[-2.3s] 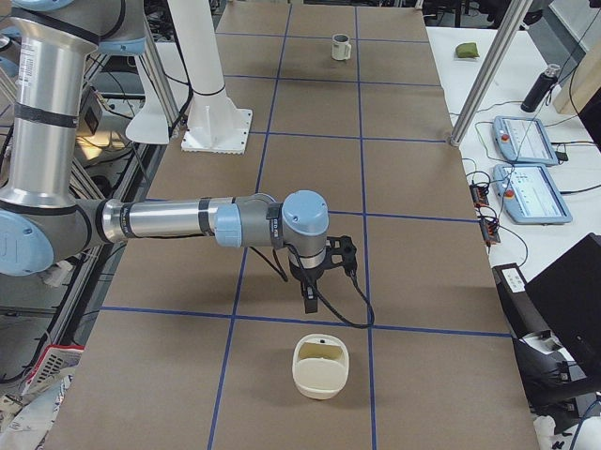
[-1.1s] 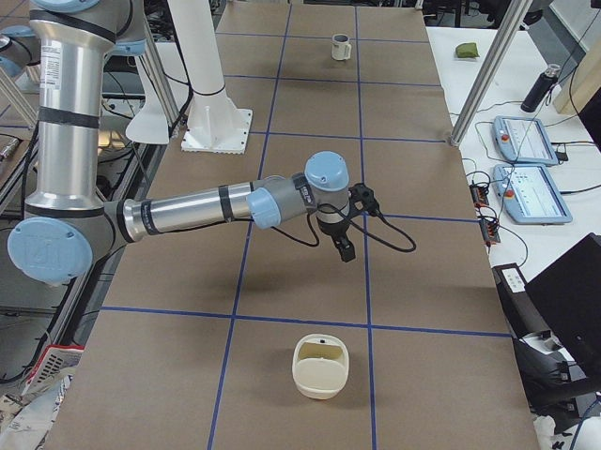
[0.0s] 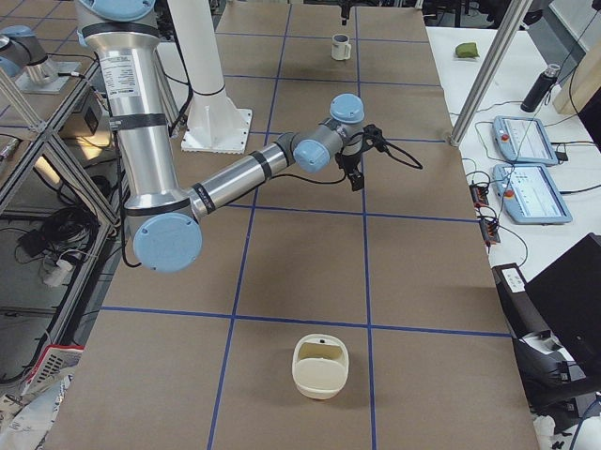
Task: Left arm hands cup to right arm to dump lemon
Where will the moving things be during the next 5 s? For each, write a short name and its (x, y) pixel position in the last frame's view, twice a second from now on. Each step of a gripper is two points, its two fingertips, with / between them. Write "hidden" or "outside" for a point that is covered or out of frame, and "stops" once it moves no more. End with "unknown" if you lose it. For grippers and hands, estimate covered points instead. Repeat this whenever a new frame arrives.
white mug: (341, 48) (341, 48) (341, 48) (341, 47) (344, 45) (360, 42) (375, 39) (376, 47) (371, 60) (365, 72) (360, 77)
robot's left gripper: (348, 21)/(345, 27) (346, 30)/(344, 37) (344, 37)/(342, 40) (343, 38)/(342, 41) (344, 37)/(343, 37) (356, 32)/(356, 32) (373, 30)/(373, 30) (377, 38)/(378, 38) (366, 56)/(367, 57) (357, 65)/(358, 65) (352, 70)/(353, 70)
robot's right gripper: (343, 169)/(355, 190) (342, 168)/(354, 188) (341, 168)/(354, 188) (342, 166)/(354, 186) (347, 153)/(362, 171) (358, 131)/(376, 144) (359, 112)/(376, 120) (349, 98)/(364, 105) (345, 84)/(358, 91) stops

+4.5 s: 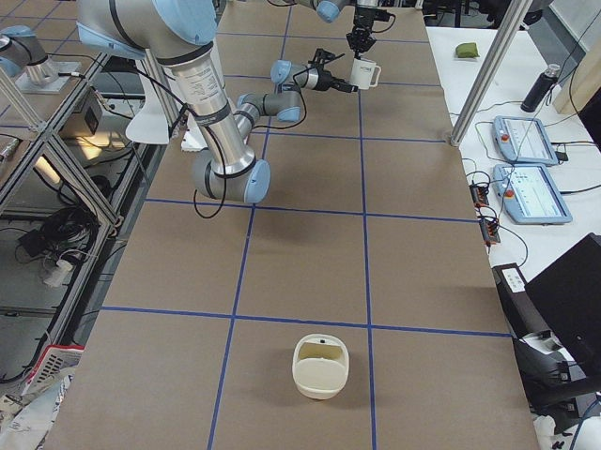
white mug: (364, 73) (360, 77) (355, 82) (353, 83) (352, 83) (351, 86) (354, 95) (367, 111) (379, 126) (372, 158) (351, 201)
robot's left gripper: (357, 66)/(358, 66) (352, 70)/(352, 70) (348, 73)/(348, 74) (345, 74)/(345, 74) (344, 74)/(344, 74) (341, 71)/(348, 74) (349, 58)/(362, 62) (364, 45)/(370, 50) (372, 30)/(369, 39) (371, 12)/(364, 22) (369, 6)/(362, 15)
robot's right gripper: (345, 83)/(357, 89) (345, 83)/(358, 89) (345, 83)/(358, 89) (345, 83)/(358, 89) (345, 84)/(358, 90) (345, 88)/(357, 93) (346, 95)/(357, 101) (359, 108)/(371, 117) (372, 124)/(385, 135) (366, 152)/(379, 166) (341, 193)/(351, 213)

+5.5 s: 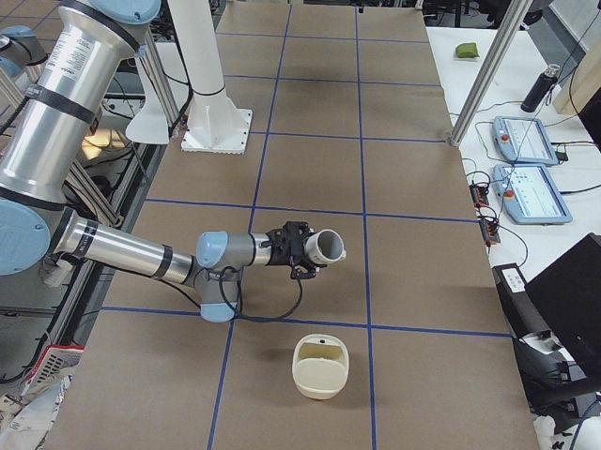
white mug: (325, 247) (319, 261) (313, 275) (306, 289) (307, 310) (306, 320) (310, 312) (318, 292) (327, 272) (353, 247) (378, 222)
robot's right gripper: (322, 237)/(326, 265) (314, 258)/(312, 288) (315, 268)/(309, 290) (317, 277)/(310, 288) (321, 303)/(313, 304) (317, 320)/(311, 312) (319, 318)/(314, 309) (327, 285)/(322, 291) (332, 254)/(327, 274) (349, 228)/(348, 256) (368, 208)/(373, 235)

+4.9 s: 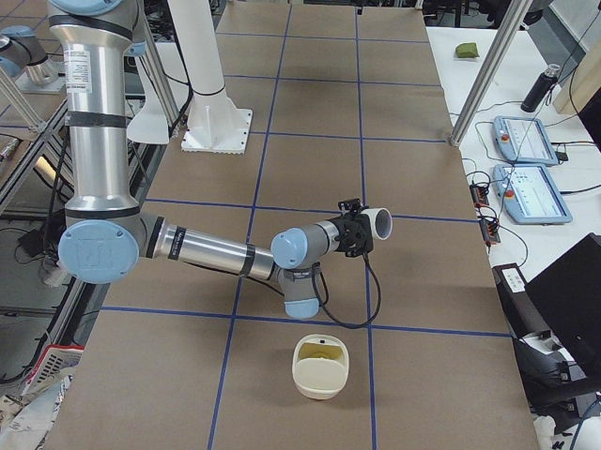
white mug: (377, 224) (388, 205) (400, 186) (404, 163) (386, 129) (377, 109) (371, 103) (366, 101) (361, 99) stops
robot's left gripper: (365, 9)/(360, 17) (365, 10)/(364, 16) (365, 17)/(367, 21) (358, 30)/(363, 34) (354, 44)/(363, 49) (357, 61)/(367, 65) (358, 66)/(369, 70) (357, 74)/(367, 78) (356, 78)/(363, 81) (357, 82)/(362, 85) (358, 85)/(362, 87)
robot's right gripper: (367, 209)/(371, 236) (374, 206)/(387, 229) (389, 193)/(408, 209) (394, 161)/(412, 173) (381, 131)/(394, 138) (373, 109)/(384, 115) (365, 108)/(375, 113) (360, 103)/(369, 108) (359, 102)/(367, 107) stops

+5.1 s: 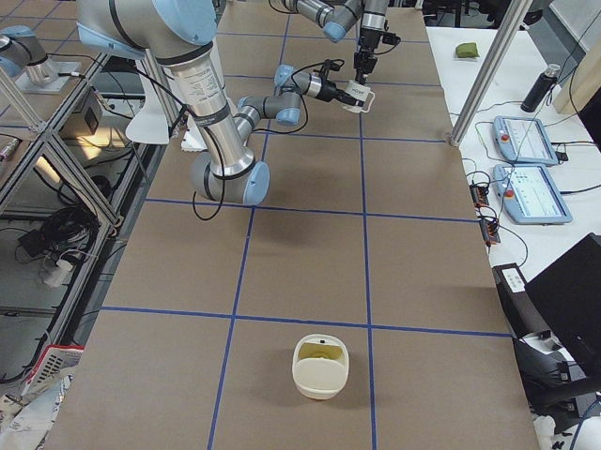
white mug: (357, 98) (357, 98) (357, 99) (358, 100) (360, 102) (363, 102) (365, 103) (367, 100) (366, 91) (364, 82) (364, 71)
robot's left gripper: (358, 85)/(362, 87) (357, 87)/(360, 89) (357, 88)/(358, 89) (357, 89)/(358, 90) (358, 90)/(358, 90) (359, 92)/(360, 92) (363, 94)/(363, 94) (369, 89)/(369, 89) (373, 81)/(373, 81) (365, 74)/(366, 74) (366, 63)/(366, 64)
robot's right gripper: (355, 100)/(363, 105) (355, 99)/(363, 104) (355, 100)/(363, 105) (353, 100)/(363, 106) (352, 95)/(362, 101) (341, 88)/(351, 95) (338, 83)/(349, 90) (357, 96)/(370, 106) (369, 122)/(380, 136) (374, 154)/(384, 172) (373, 186)/(384, 206)

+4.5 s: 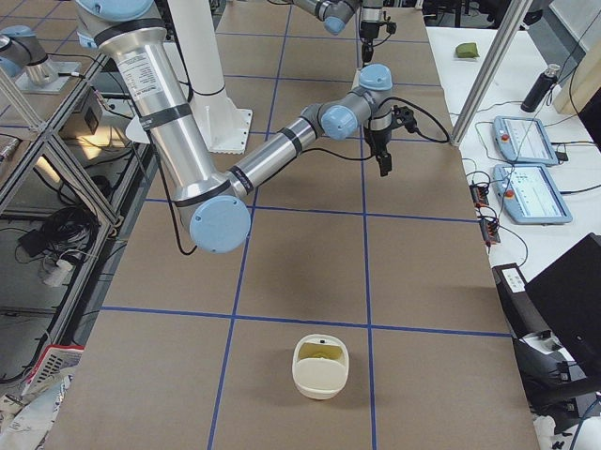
white mug: (364, 82) (364, 70) (357, 64) (350, 58) (343, 52) stops
robot's left gripper: (365, 74)/(365, 74) (366, 62)/(366, 62) (357, 44)/(357, 45) (346, 40)/(346, 41) (345, 40)/(345, 41) (351, 29)/(346, 36) outside/(347, 8) outside outside outside outside
robot's right gripper: (374, 156)/(384, 175) (373, 188)/(384, 209) (368, 215)/(379, 237) (358, 244)/(370, 270) (349, 255)/(360, 283) (348, 258)/(358, 286) (346, 261)/(357, 289) (346, 266)/(356, 295) (342, 277)/(349, 307) (333, 279)/(340, 311) (330, 282)/(337, 313)

